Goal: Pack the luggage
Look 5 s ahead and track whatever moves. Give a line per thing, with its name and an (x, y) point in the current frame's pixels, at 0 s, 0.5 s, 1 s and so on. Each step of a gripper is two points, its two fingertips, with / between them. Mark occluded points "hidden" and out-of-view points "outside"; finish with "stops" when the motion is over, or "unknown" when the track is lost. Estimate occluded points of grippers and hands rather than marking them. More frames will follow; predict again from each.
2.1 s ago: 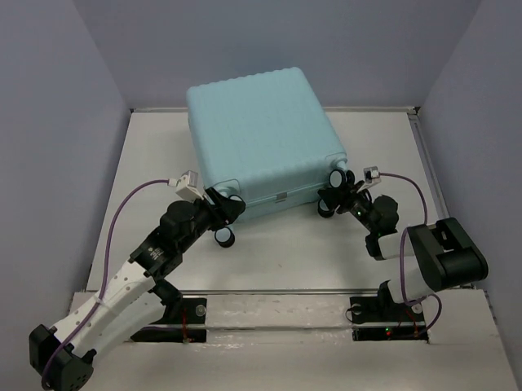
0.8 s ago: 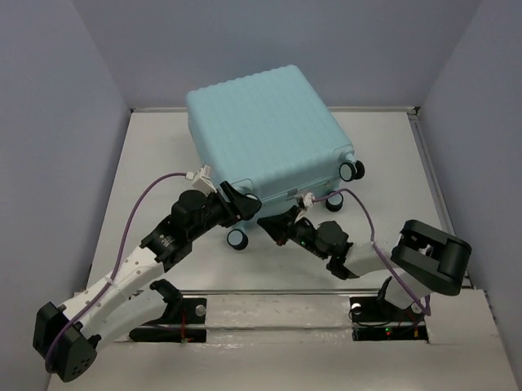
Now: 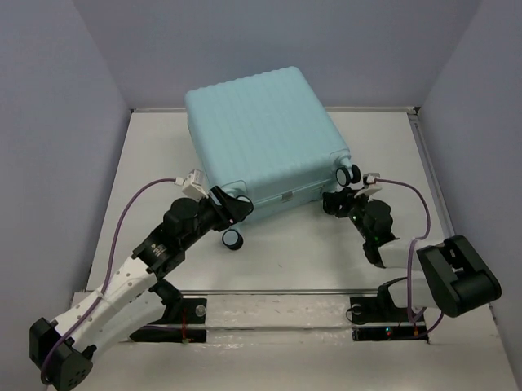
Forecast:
light blue wheeled suitcase: (263, 147) (263, 147) (262, 147) (261, 146) (259, 146) (257, 145) stops
robot's right gripper: (322, 193)/(331, 192) (314, 193)/(321, 191) (320, 191)/(320, 191) (314, 188)/(322, 185) (317, 183)/(318, 183) (299, 190)/(299, 190) (311, 188)/(321, 186) (307, 189)/(316, 186) (307, 187)/(309, 186) (306, 189)/(307, 188) (230, 235)/(231, 234)

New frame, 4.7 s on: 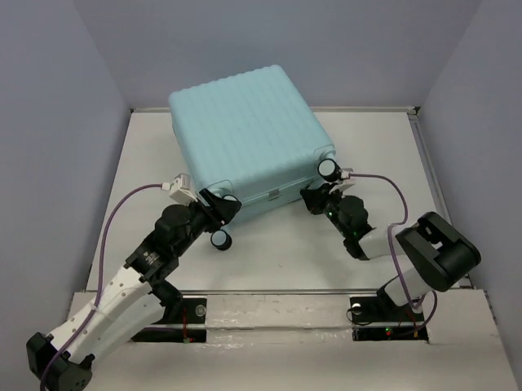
light blue wheeled suitcase: (250, 146) (255, 145) (257, 144) (266, 140) (272, 138) (272, 137) stops
robot's left gripper: (229, 208)/(241, 203) (242, 209)/(254, 204) (244, 207)/(256, 202) (265, 207)/(275, 202) (279, 203)/(289, 197) (278, 201)/(288, 196) (276, 197)/(286, 192) (276, 196)/(286, 191) (276, 197)/(286, 191) (276, 198)/(286, 192) (272, 190)/(285, 183)
robot's right gripper: (298, 191)/(300, 191) (227, 261)/(227, 261) (239, 250)/(245, 244) (254, 223)/(264, 215) (269, 214)/(279, 208) (267, 213)/(275, 208) (262, 206)/(263, 206) (263, 203)/(267, 202) (267, 202)/(268, 202) (260, 208)/(260, 208) (241, 209)/(241, 209)

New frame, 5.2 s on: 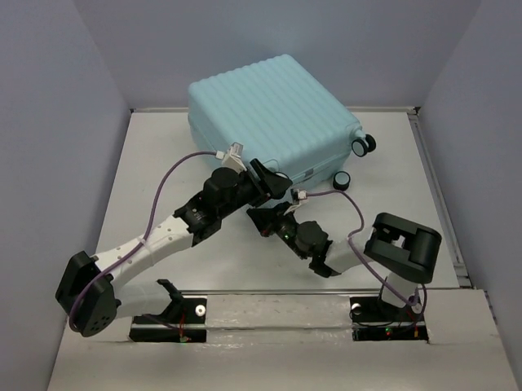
light blue wheeled suitcase: (274, 133) (275, 135) (267, 137) (270, 142) (270, 141) (269, 140) (269, 140) (270, 139) (272, 138) (272, 138) (277, 138)
robot's left gripper: (279, 187)/(291, 180) (279, 184)/(289, 177) (265, 191)/(275, 183) (256, 200)/(266, 194) (246, 197)/(256, 194) (222, 211)/(236, 208) (226, 220)/(239, 219) (232, 210)/(244, 211) (242, 204)/(246, 206) (232, 198)/(232, 198) (232, 198)/(232, 198)
robot's right gripper: (245, 212)/(245, 212) (231, 205)/(231, 205) (221, 226)/(235, 220) (243, 237)/(262, 225) (251, 200)/(274, 191) (247, 203)/(269, 193) (248, 201)/(267, 192) (250, 197)/(262, 191) (252, 196)/(264, 189) (253, 197)/(266, 190) (266, 205)/(278, 197)

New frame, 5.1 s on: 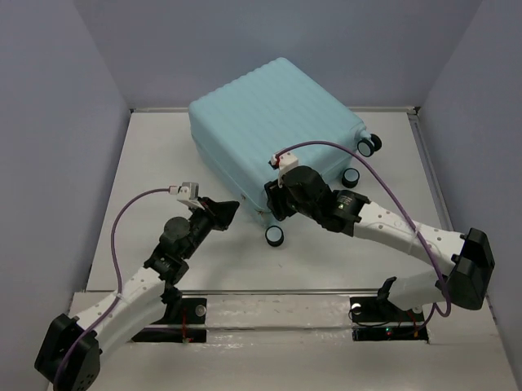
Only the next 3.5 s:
robot's left gripper: (235, 201)/(237, 201) (250, 225)/(263, 232) (254, 210)/(268, 217) (262, 216)/(262, 216) (240, 207)/(240, 207) (225, 205)/(234, 203) (171, 176)/(189, 169) (163, 181)/(186, 180)
robot's right gripper: (266, 205)/(278, 197) (267, 205)/(278, 197) (266, 205)/(278, 197) (266, 205)/(278, 197) (265, 207)/(276, 200) (261, 209)/(272, 202) (250, 214)/(262, 205) (271, 221)/(292, 198)

